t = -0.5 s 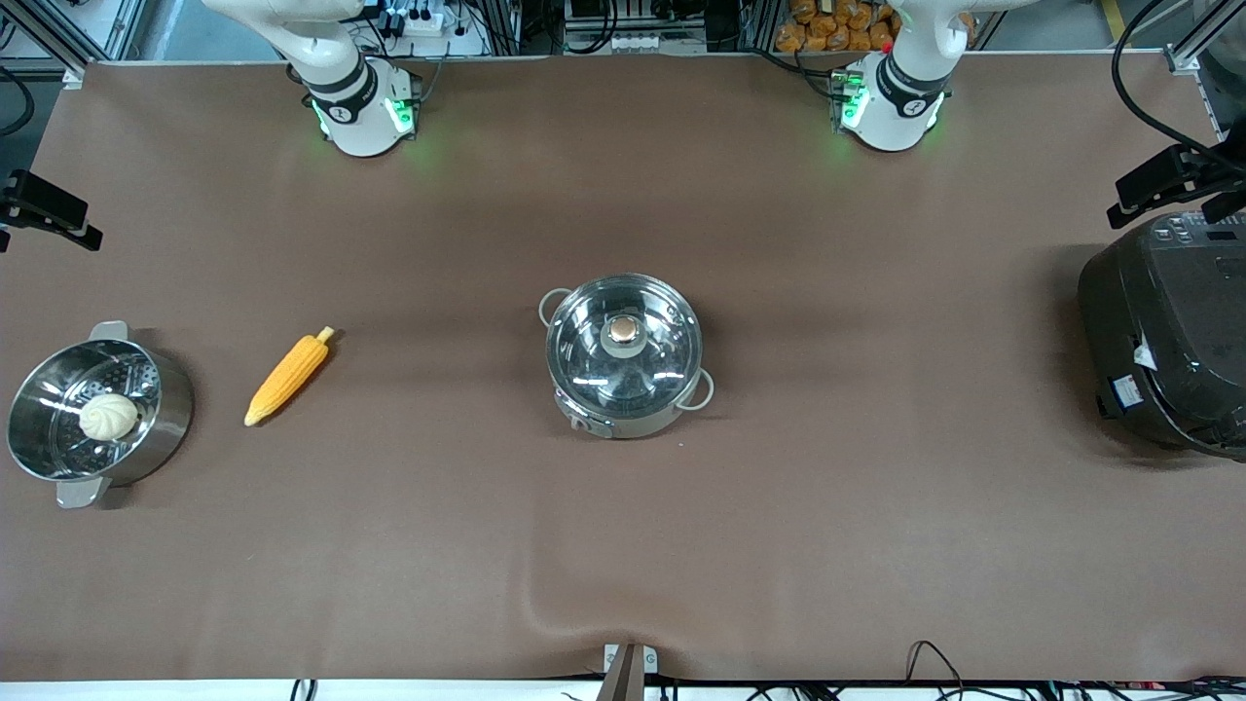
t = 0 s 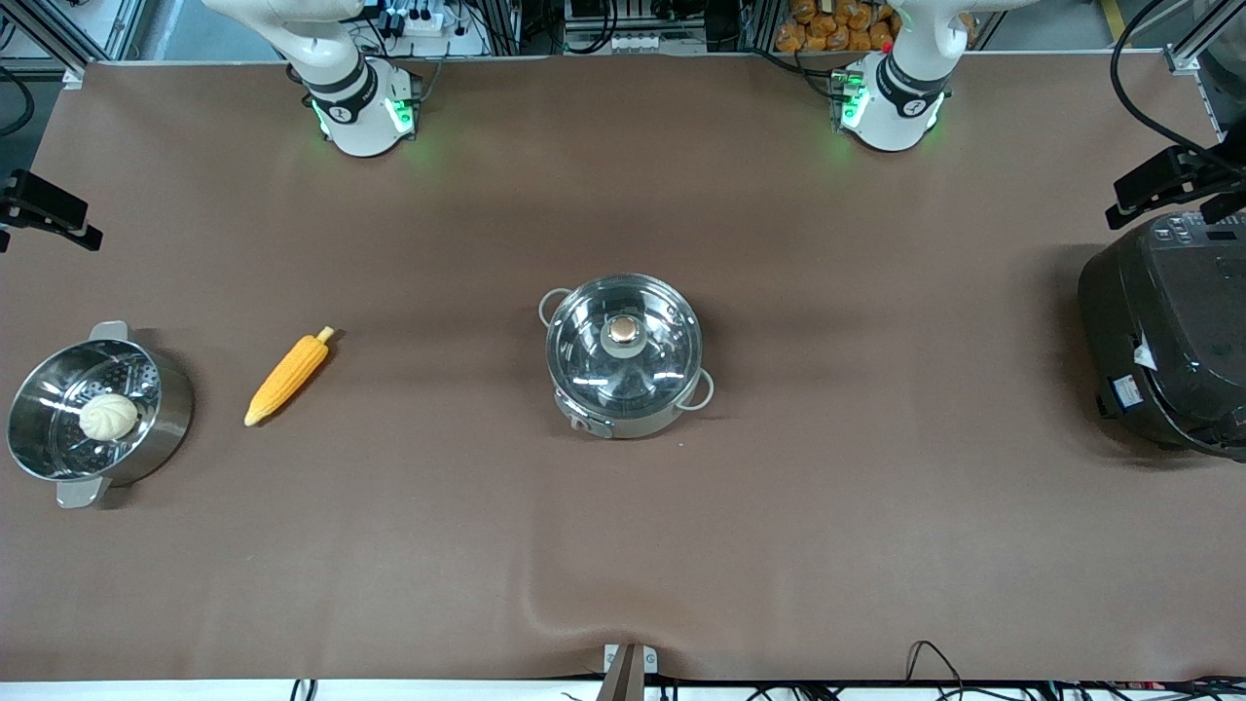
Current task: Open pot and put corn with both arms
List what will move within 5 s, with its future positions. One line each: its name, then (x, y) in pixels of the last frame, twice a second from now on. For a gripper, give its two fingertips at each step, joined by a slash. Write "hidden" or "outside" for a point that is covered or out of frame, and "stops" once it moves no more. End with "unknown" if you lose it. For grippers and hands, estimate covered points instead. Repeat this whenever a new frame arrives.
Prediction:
yellow corn cob: (290, 376) (290, 376) (290, 376) (290, 376) (290, 376) (290, 376) (288, 376) (288, 376) (291, 379) (284, 373) (325, 377)
glass pot lid with knob: (623, 345) (623, 345) (623, 345) (623, 345) (623, 345) (623, 345) (623, 345) (623, 345) (623, 345) (680, 343) (866, 351)
robot's left gripper: (1110, 224)/(1197, 218) (888, 288)/(964, 283) (715, 315)/(780, 291) (625, 324)/(679, 293) (605, 332)/(658, 302) (597, 338)/(648, 310) (600, 341)/(649, 315) (601, 345)/(647, 321) (610, 343)/(637, 330) (641, 345)/(671, 332) (860, 337)/(899, 330)
robot's right gripper: (12, 245)/(98, 243) (66, 293)/(142, 291) (155, 345)/(212, 356) (199, 350)/(249, 364) (223, 363)/(259, 388) (278, 363)/(308, 394) (285, 351)/(312, 380) (288, 356)/(309, 379) (286, 365)/(304, 384) stops

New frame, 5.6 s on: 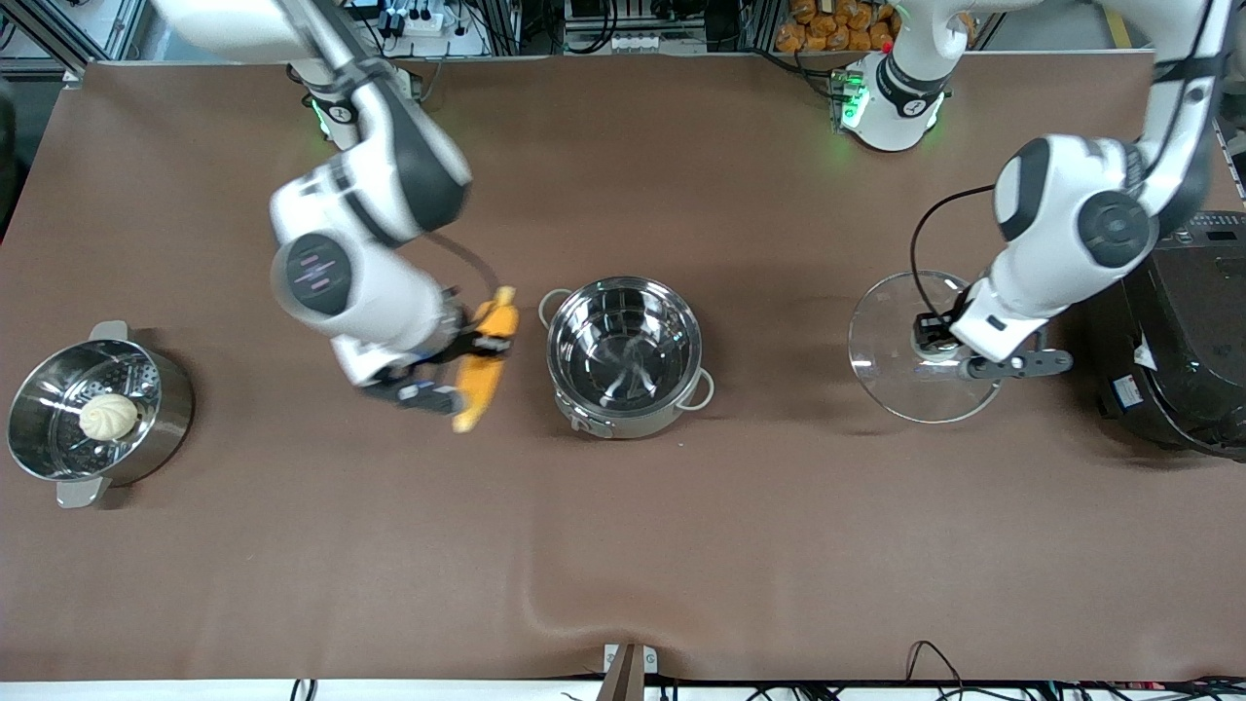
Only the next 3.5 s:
yellow corn cob: (485, 358) (609, 353) (631, 363) stops
glass pot lid with knob: (927, 347) (897, 360) stops
robot's left gripper: (926, 345)/(957, 342) (895, 355)/(921, 352) (893, 363)/(934, 358) (956, 324)/(1025, 317) (1005, 290)/(1084, 281) (1048, 246)/(1130, 233) (1028, 240)/(1110, 229) (1048, 242)/(1133, 233)
robot's right gripper: (473, 349)/(493, 354) (601, 342)/(620, 345) (607, 340)/(653, 350) (430, 380)/(485, 400) (213, 370)/(267, 389) (79, 301)/(155, 310) (50, 252)/(128, 257) (28, 248)/(106, 252)

